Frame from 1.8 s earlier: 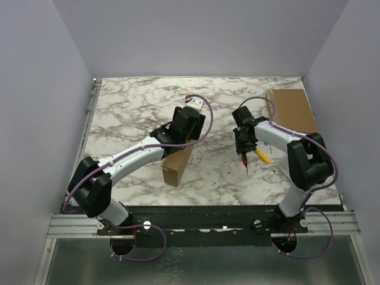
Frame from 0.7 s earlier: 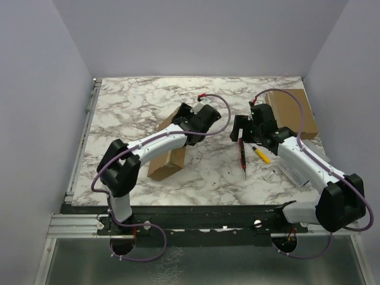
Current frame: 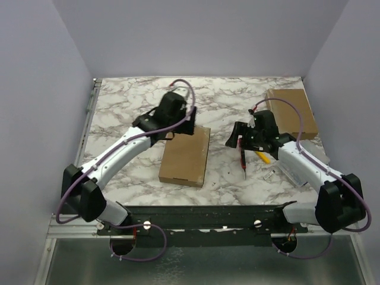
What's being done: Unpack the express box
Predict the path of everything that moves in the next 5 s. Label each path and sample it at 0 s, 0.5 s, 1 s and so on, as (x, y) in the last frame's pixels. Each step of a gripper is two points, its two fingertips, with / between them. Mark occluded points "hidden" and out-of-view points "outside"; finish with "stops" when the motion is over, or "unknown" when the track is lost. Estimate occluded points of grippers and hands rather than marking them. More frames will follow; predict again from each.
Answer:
robot's left gripper: (176, 123)/(195, 127) (159, 146)/(174, 146) (158, 147)/(172, 147) (158, 147)/(171, 147) (158, 147)/(171, 147) (159, 147)/(172, 146) (158, 145)/(173, 145) (163, 132)/(175, 131) stops
robot's right gripper: (226, 144)/(241, 146) (210, 155)/(220, 156) (207, 151)/(217, 153) (210, 152)/(219, 154) (213, 153)/(221, 154) (212, 150)/(221, 152) (212, 135)/(220, 137) (212, 133)/(219, 134) (211, 131)/(219, 133) (210, 132)/(217, 133) (214, 132)/(217, 133)

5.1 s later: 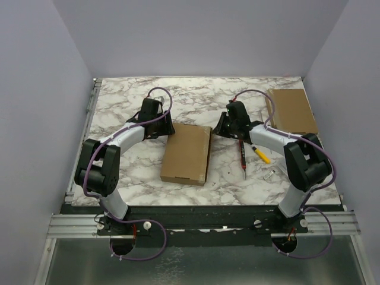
brown cardboard box: (186, 154) (188, 154) (188, 155) (188, 156) (188, 156) (188, 156) (191, 156) (192, 156) (194, 150) (200, 137) (206, 139)
robot's left gripper: (163, 132)/(173, 131) (163, 132)/(173, 131) (157, 133)/(172, 132) (157, 146)/(170, 145) (157, 145)/(170, 145) (157, 146)/(170, 145) (158, 145)/(170, 144) (158, 145)/(170, 144) (158, 145)/(170, 144) (158, 136)/(172, 137) (195, 131)/(210, 135)
robot's right gripper: (215, 132)/(218, 133) (218, 133)/(221, 134) (208, 143)/(220, 144) (207, 167)/(215, 170) (209, 169)/(215, 171) (209, 175)/(214, 177) (217, 178)/(220, 179) (221, 150)/(232, 154) (213, 152)/(219, 155) (220, 135)/(220, 135) (224, 135)/(224, 135)

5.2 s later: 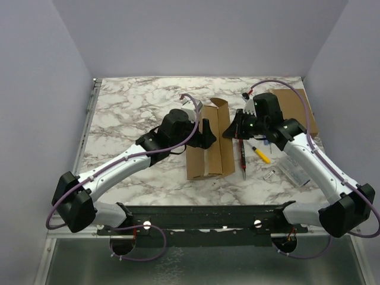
brown cardboard box: (209, 141) (214, 133) (206, 131) (201, 128) (199, 127) (199, 125) (201, 125) (209, 126) (215, 127) (218, 128) (220, 129)
small orange spiral notebook: hidden hidden (212, 144) (204, 146) (197, 148) (195, 148) (194, 148) (194, 145) stops
robot's left gripper: (201, 133)/(215, 137) (185, 135)/(198, 137) (160, 139)/(176, 140) (174, 126)/(189, 127) (182, 136)/(195, 134) (183, 145)/(199, 146) (183, 146)/(196, 145) (189, 142)/(189, 142) (189, 138)/(189, 138) (190, 125)/(190, 125) (180, 128)/(199, 130)
robot's right gripper: (225, 134)/(225, 134) (229, 127)/(229, 127) (227, 124)/(227, 124) (224, 117)/(224, 117) (218, 115)/(218, 115) (218, 114)/(218, 114) (217, 114)/(217, 114) (220, 109)/(224, 109) (246, 119)/(265, 118) (249, 116)/(268, 115) (233, 122)/(250, 121)

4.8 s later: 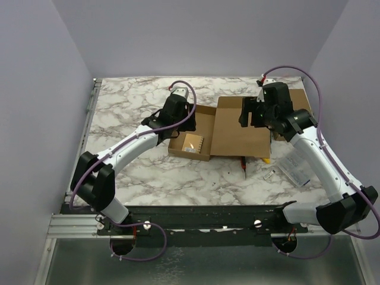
brown cardboard box: (220, 129) (220, 129) (220, 129) (220, 128) (220, 128) (220, 128) (220, 128) (220, 128) (221, 120) (223, 106) (225, 97)
small orange spiral notebook: (192, 144) (192, 144) (193, 144) (194, 142) (185, 140) (150, 138) (134, 150) (133, 159) stops
robot's left gripper: (181, 122)/(195, 123) (184, 138)/(203, 142) (186, 140)/(204, 145) (187, 139)/(203, 143) (189, 130)/(200, 132) (152, 113)/(165, 113) (121, 145)/(141, 140) (120, 124)/(140, 115) (124, 126)/(144, 118) stops
robot's right gripper: (240, 120)/(258, 119) (233, 122)/(249, 121) (233, 123)/(249, 123) (233, 123)/(248, 122) (232, 124)/(248, 123) (231, 125)/(247, 124) (215, 137)/(230, 133) (192, 171)/(206, 166) (191, 157)/(205, 156) (196, 129)/(210, 127) (194, 121)/(210, 116)

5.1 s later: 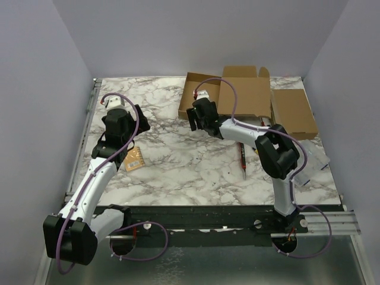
brown cardboard box: (225, 97) (225, 97) (225, 97) (222, 96) (213, 92) (179, 87) stops
brown cardboard box: (292, 114) (292, 114) (292, 114) (292, 114) (292, 114) (292, 114) (292, 114) (290, 114) (283, 104) (279, 99) (279, 99)
blue and red screwdriver: (264, 129) (264, 129) (264, 129) (264, 129) (264, 129) (264, 129) (264, 129) (264, 129) (258, 130) (251, 130) (249, 131)
robot's left gripper: (125, 125)/(145, 118) (134, 124)/(153, 120) (158, 125)/(175, 126) (161, 126)/(178, 128) (161, 127)/(178, 128) (161, 127)/(178, 129) (164, 128)/(180, 130) (166, 129)/(182, 131) stops
robot's right gripper: (194, 123)/(209, 119) (223, 108)/(243, 109) (283, 95)/(298, 106) (259, 101)/(268, 109) (252, 95)/(260, 101) (215, 89)/(225, 92) (283, 83)/(298, 93) (297, 116)/(309, 130) (283, 111)/(294, 122) (253, 117)/(265, 125) (275, 93)/(290, 102)

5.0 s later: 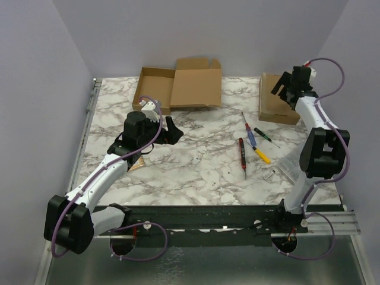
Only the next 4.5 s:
brown cardboard box: (279, 99) (279, 99) (256, 101) (235, 106) (221, 118) (208, 134) (203, 149) (205, 153) stops
red and black utility knife: (242, 157) (242, 157) (242, 157) (243, 158) (246, 162) stops
blue and red screwdriver: (249, 131) (248, 131) (246, 133) (243, 137) (238, 145) stops
robot's left gripper: (167, 130)/(183, 133) (167, 131)/(183, 133) (167, 131)/(183, 133) (167, 131)/(183, 133) (167, 134)/(183, 135) (164, 135)/(179, 135) (168, 138)/(182, 134) (189, 160)/(202, 157) (170, 148)/(184, 143) (161, 105)/(179, 103)
robot's right gripper: (276, 92)/(291, 101) (274, 98)/(289, 105) (248, 100)/(263, 104) (218, 110)/(233, 113) (209, 124)/(223, 125) (187, 144)/(201, 140) (201, 158)/(217, 154) (217, 148)/(233, 148) (219, 146)/(237, 145) (244, 149)/(258, 151)

